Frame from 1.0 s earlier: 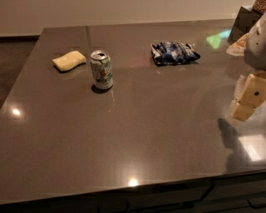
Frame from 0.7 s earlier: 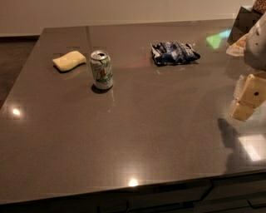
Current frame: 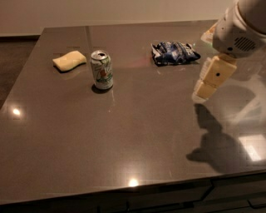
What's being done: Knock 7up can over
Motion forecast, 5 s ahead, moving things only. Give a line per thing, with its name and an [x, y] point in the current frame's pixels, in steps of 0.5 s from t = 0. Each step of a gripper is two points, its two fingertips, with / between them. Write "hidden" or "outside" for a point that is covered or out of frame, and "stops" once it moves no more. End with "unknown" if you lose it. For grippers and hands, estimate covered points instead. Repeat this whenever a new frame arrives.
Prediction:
7up can: [102, 70] [102, 70] [102, 70] [102, 70] [102, 70] [102, 70] [102, 70] [104, 67] [109, 60] [116, 60] [121, 64]
robot gripper: [198, 100]/[202, 38] [166, 85]/[179, 34] [143, 79]/[159, 35] [126, 77]/[144, 37] [116, 79]/[133, 40] [106, 80]/[123, 43] [96, 82]/[111, 47] [95, 74]/[104, 57] [102, 64]/[108, 53] [108, 64]/[113, 53] [113, 68]/[118, 57]

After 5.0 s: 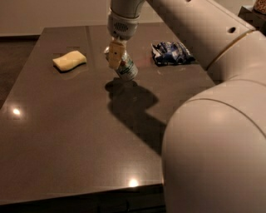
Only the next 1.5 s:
7up can: [121, 64] [118, 68] [115, 73] [113, 76]
robot gripper: [113, 68]/[118, 57] [114, 73]/[117, 61] [114, 79]/[116, 66] [114, 82]/[116, 69]

